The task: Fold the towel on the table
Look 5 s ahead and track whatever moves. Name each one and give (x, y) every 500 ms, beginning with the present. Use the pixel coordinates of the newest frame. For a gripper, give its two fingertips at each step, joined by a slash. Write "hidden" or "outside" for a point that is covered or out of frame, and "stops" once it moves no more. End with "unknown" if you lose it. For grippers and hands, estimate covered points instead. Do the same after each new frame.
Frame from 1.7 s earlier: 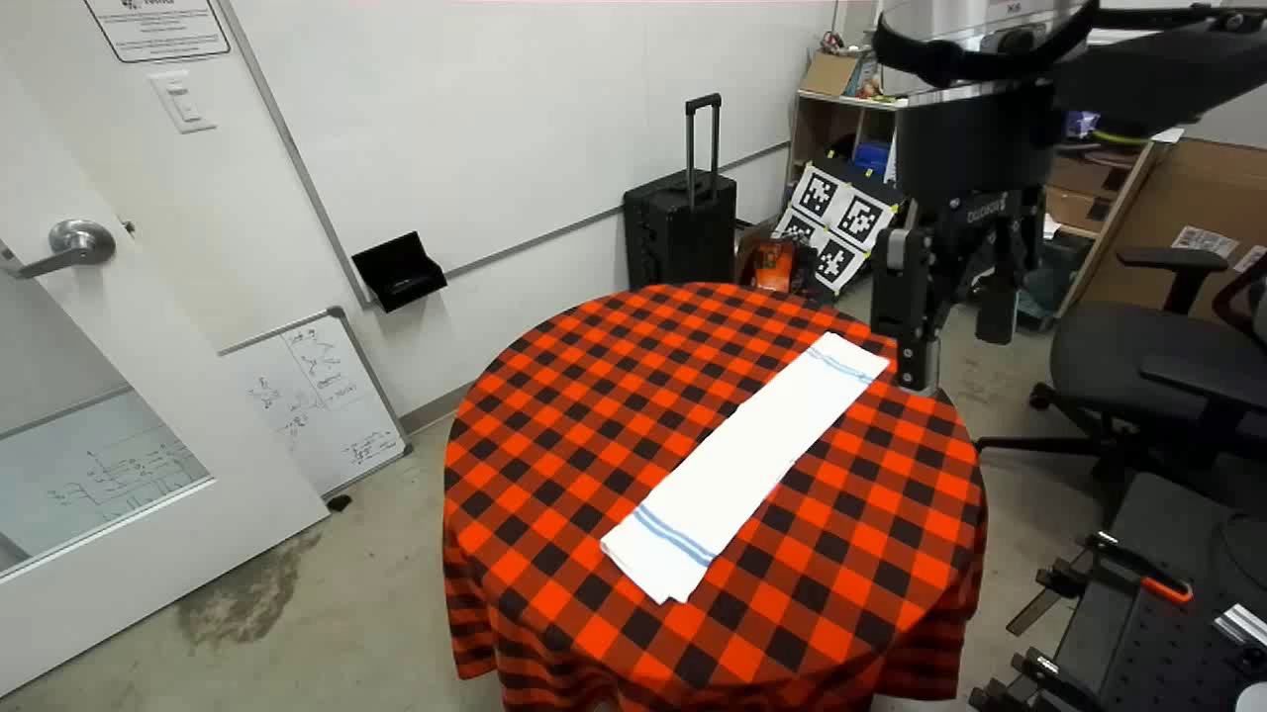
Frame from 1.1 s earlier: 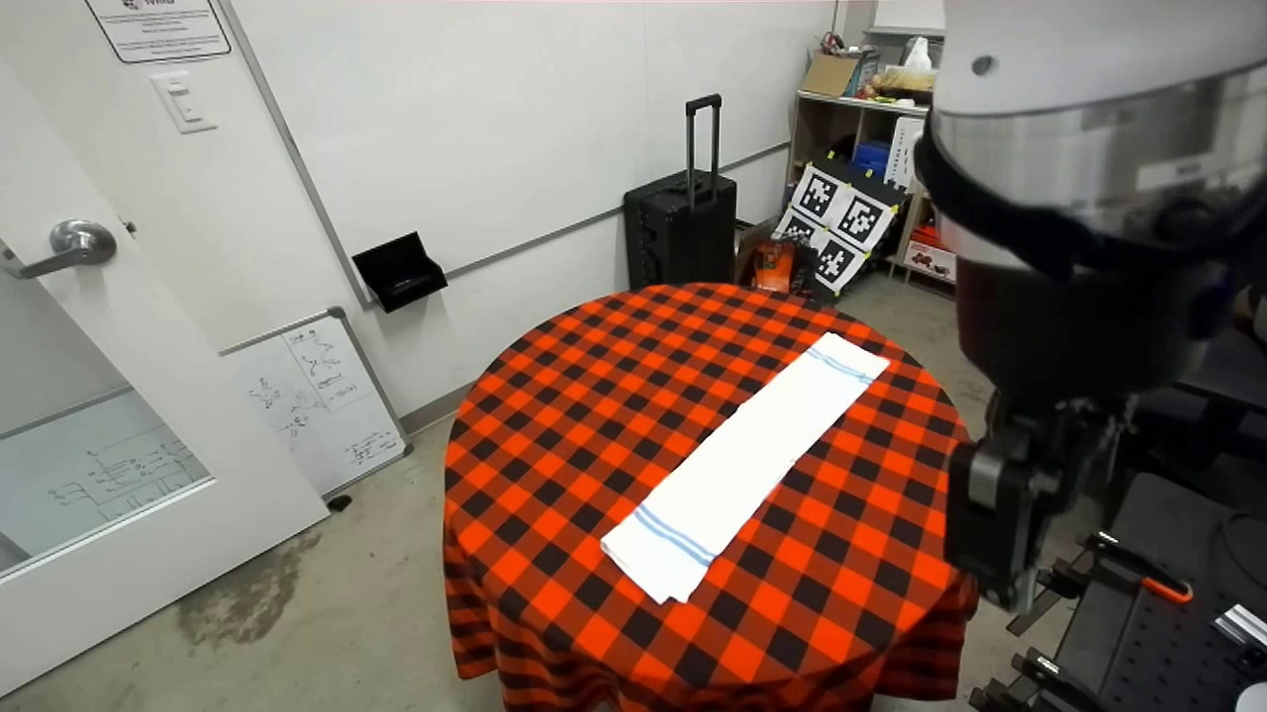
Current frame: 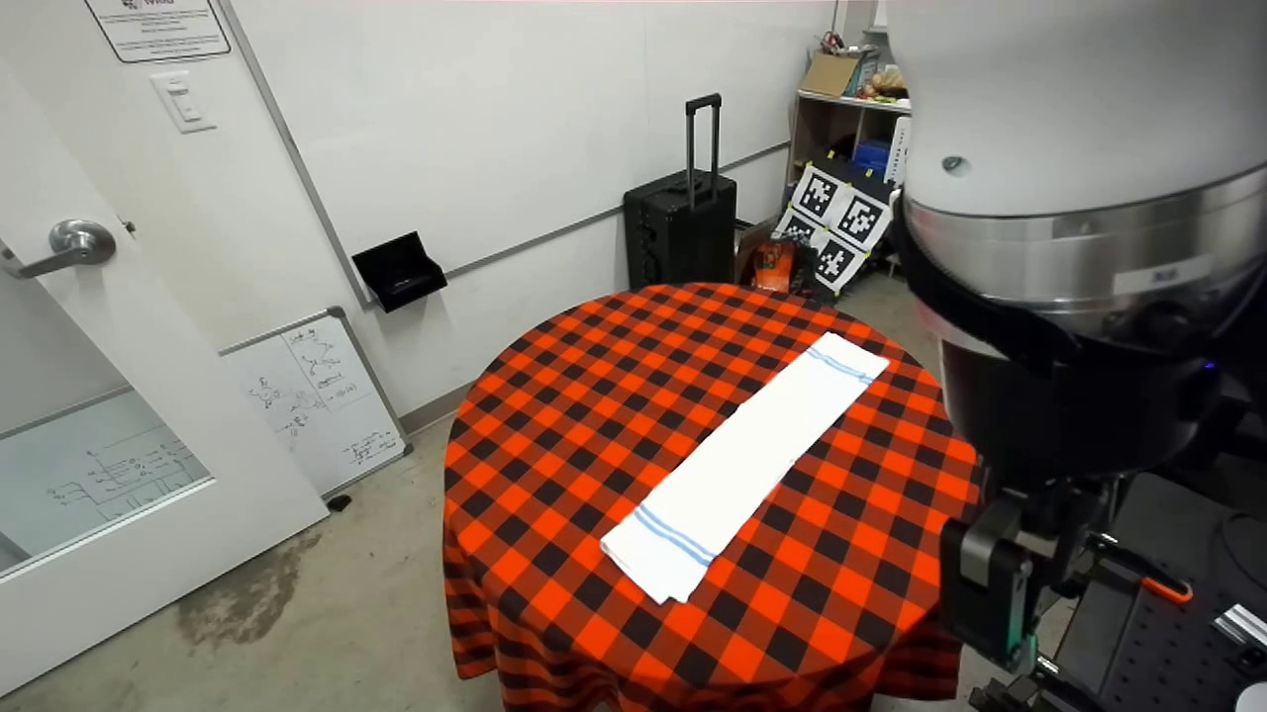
gripper: (1069, 514)/(996, 634) (1069, 514)/(996, 634) (1069, 514)/(996, 634) (1058, 502)/(988, 620) (1007, 421)/(932, 510) (956, 364)/(887, 436) (868, 384)/(817, 446) (817, 429)/(773, 486) (761, 472)/(724, 531) (690, 486)/(655, 545) (668, 497)/(636, 553)

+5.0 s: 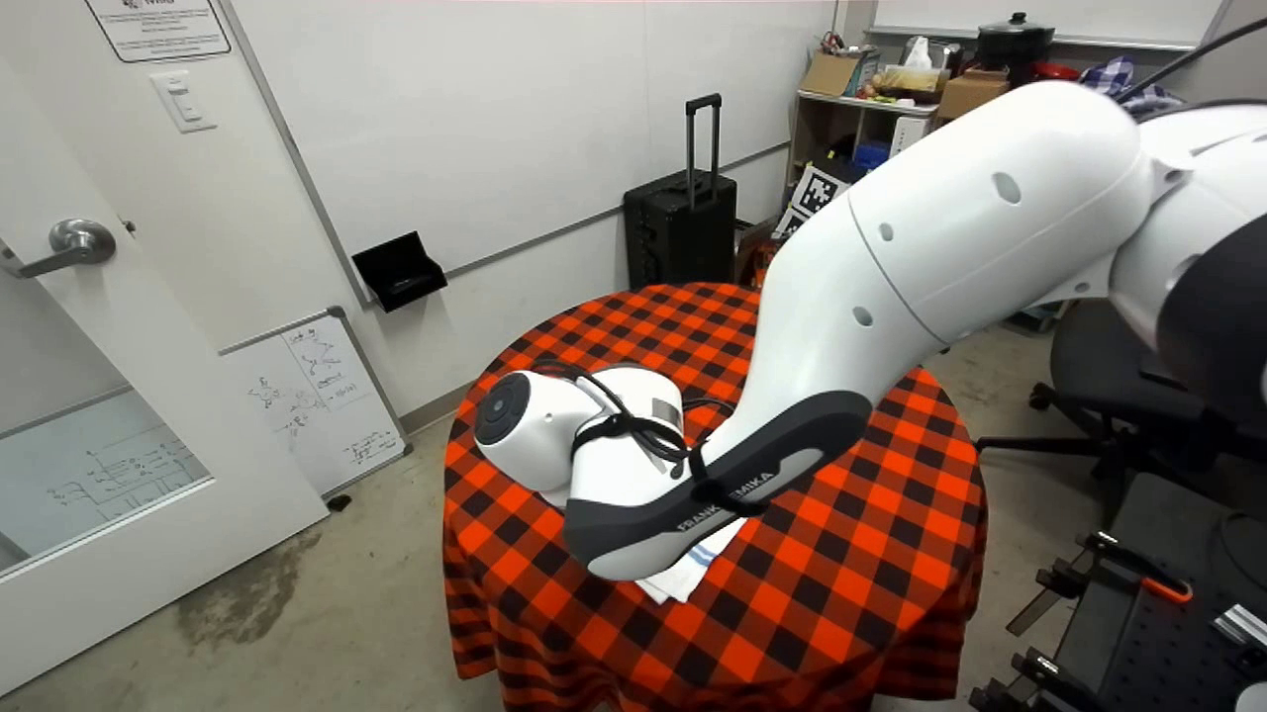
white towel with blue stripes: (746, 461) (746, 461) (746, 461) (746, 460) (751, 449) (765, 425) (785, 395) (783, 408) (780, 420) (785, 402) (795, 367)
gripper: (668, 497)/(636, 553) (663, 517)/(629, 571) (660, 535)/(640, 564) (646, 549)/(644, 553) (643, 526)/(640, 529) (681, 467)/(679, 470) (730, 397)/(727, 400) (739, 407)/(736, 411) (733, 430)/(730, 435) (773, 321)/(770, 325) (798, 245)/(795, 248)

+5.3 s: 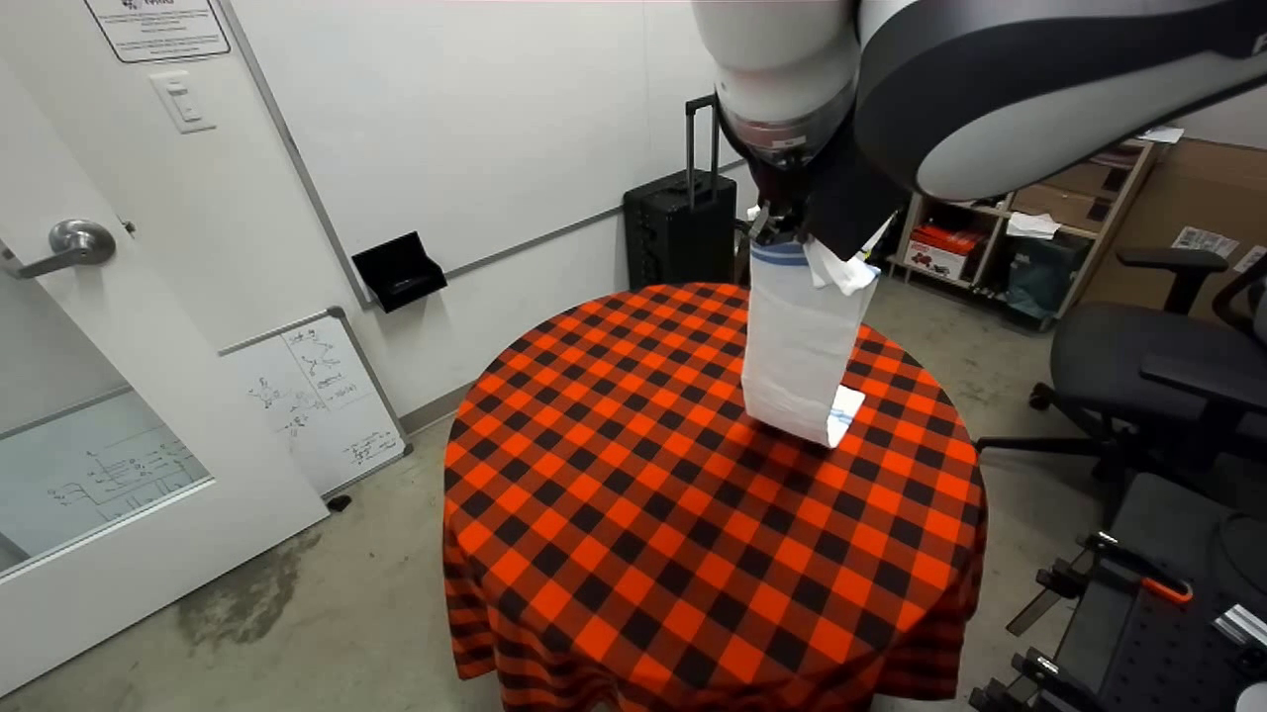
white towel with blue stripes: (802, 346) (774, 370) (746, 394) (753, 394) (782, 362) (788, 368) (791, 380) (785, 401) (774, 429) (767, 449) (764, 454)
gripper: (805, 226)/(802, 230) (772, 249)/(768, 253) (734, 281)/(730, 287) (762, 264)/(759, 268) (815, 185)/(811, 189) (845, 177)/(841, 181) (832, 212)/(828, 216) (799, 246)/(795, 249) (761, 314)/(758, 317) (728, 390)/(725, 393) (743, 415)/(740, 418)

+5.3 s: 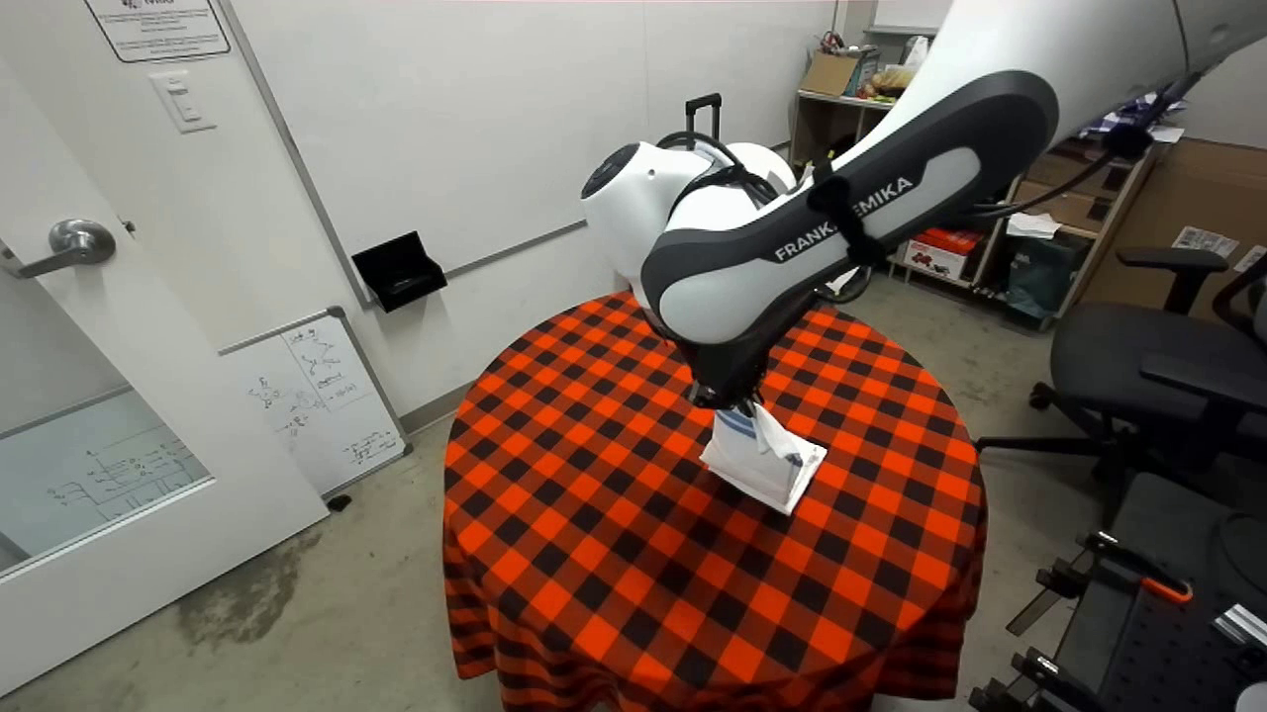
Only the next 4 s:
gripper: (756, 406)/(753, 409) (772, 381)/(769, 383) (779, 405)/(776, 407) (791, 377)/(789, 380) (811, 381)/(788, 401) (791, 390)/(744, 427) (819, 396)/(765, 439) (913, 428)/(840, 470) (999, 410)/(916, 447)

